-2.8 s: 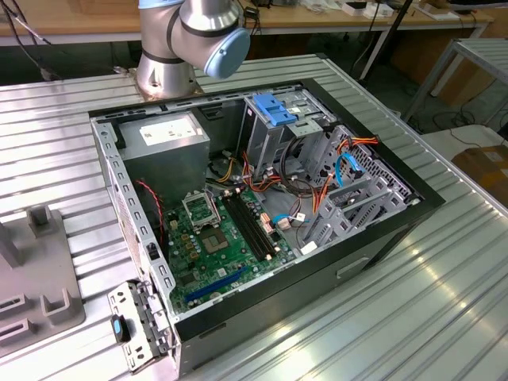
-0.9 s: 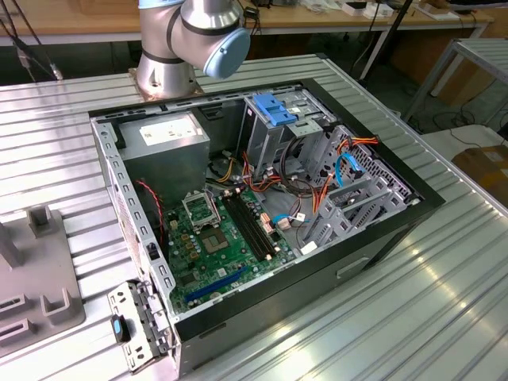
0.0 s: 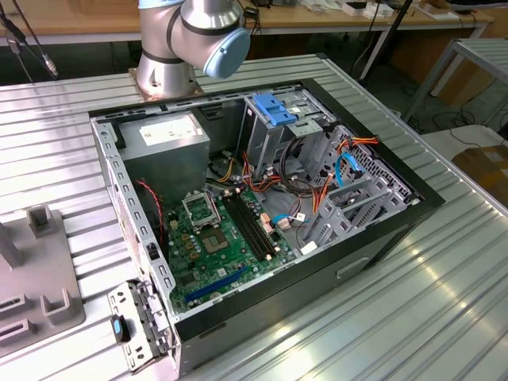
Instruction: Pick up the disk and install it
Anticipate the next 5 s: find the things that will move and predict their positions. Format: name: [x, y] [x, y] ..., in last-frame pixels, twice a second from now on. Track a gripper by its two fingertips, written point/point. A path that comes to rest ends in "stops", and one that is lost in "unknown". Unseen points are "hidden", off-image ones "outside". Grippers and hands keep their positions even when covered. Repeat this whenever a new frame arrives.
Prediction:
hard disk in blue caddy: hidden hidden hidden hidden hidden [5, 92] [19, 82] [36, 70] [53, 57] [78, 51] [108, 50]
black robot gripper: outside outside outside outside outside outside outside outside [16, 15]/[19, 5] [38, 15]/[41, 4] [76, 14]/[77, 4]

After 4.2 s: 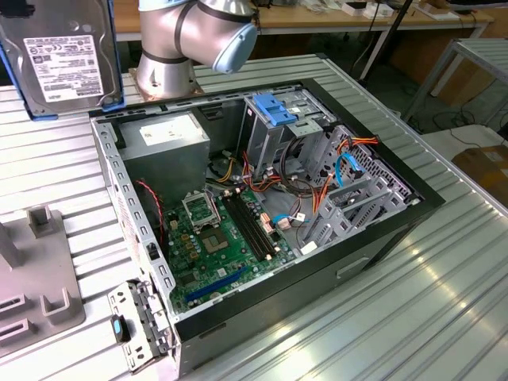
hard disk in blue caddy: [60, 52] [90, 51] [120, 49] [146, 47] [154, 47] [163, 46] [182, 45] [189, 44] [198, 51] [208, 61] [217, 71]
black robot gripper: [16, 15]/[19, 5] [54, 14]/[55, 4] [91, 13]/[91, 4] [123, 13]/[122, 3] [133, 12]/[131, 3] [145, 12]/[142, 2] [167, 12]/[163, 2] [175, 13]/[170, 3] [183, 23]/[178, 12] [193, 35]/[188, 23] [203, 48]/[198, 36]

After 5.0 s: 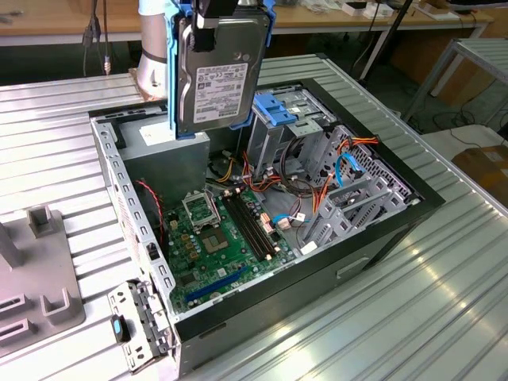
hard disk in blue caddy: [217, 71] [220, 74] [222, 77] [224, 79] [226, 83] [228, 85] [231, 89] [236, 96] [242, 108] [249, 123] [252, 134]
black robot gripper: [203, 48]/[198, 36] [205, 51]/[200, 39] [207, 54]/[201, 41] [210, 58]/[203, 44] [212, 61]/[206, 48] [214, 64]/[208, 50] [217, 67]/[211, 54] [222, 75]/[215, 62] [230, 89]/[222, 75] [237, 106]/[229, 91] [240, 118]/[232, 102]

